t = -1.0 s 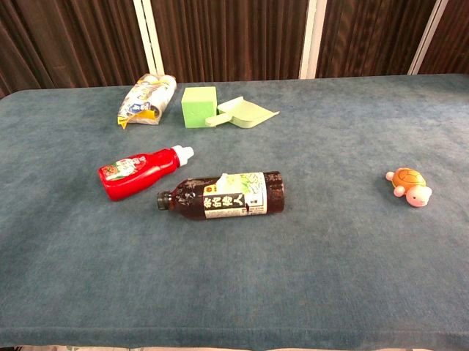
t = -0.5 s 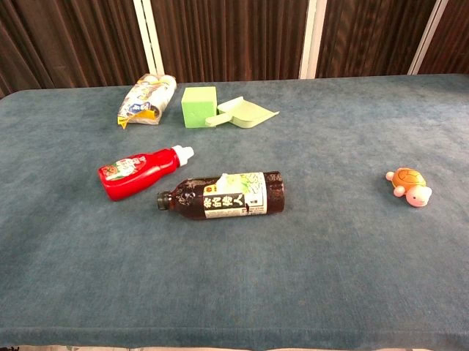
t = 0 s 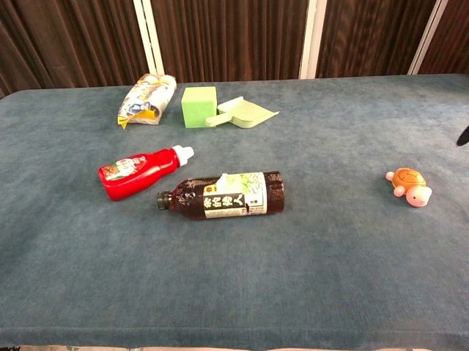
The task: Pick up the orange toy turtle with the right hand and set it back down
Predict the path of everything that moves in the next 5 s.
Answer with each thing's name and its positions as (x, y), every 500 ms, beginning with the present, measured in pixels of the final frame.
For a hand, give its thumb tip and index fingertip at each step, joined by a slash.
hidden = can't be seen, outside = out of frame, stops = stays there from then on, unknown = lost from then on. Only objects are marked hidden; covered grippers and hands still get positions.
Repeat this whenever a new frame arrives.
orange toy turtle: (409, 186) (409, 186) (407, 181) (407, 176) (416, 180) (429, 190) (429, 190) (428, 187) (425, 174) (421, 170) (401, 170)
right robot hand: (468, 193)/(458, 144) (444, 210)/(408, 167) (426, 196)/(403, 167) (421, 179)/(404, 164) (432, 177)/(407, 166) (459, 198)/(420, 139) (455, 214)/(417, 168) (439, 203)/(423, 174) (436, 190)/(422, 161) (440, 187)/(423, 152) (457, 187)/(428, 130)

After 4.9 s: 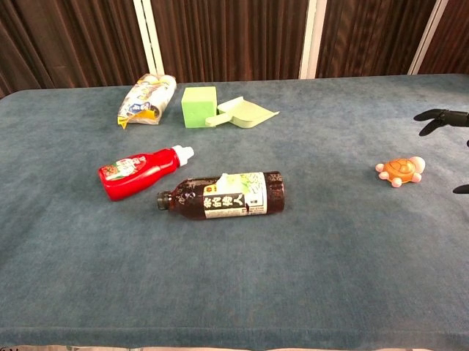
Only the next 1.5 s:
right robot hand: (454, 192)/(420, 135) (468, 172)/(452, 115) outside outside

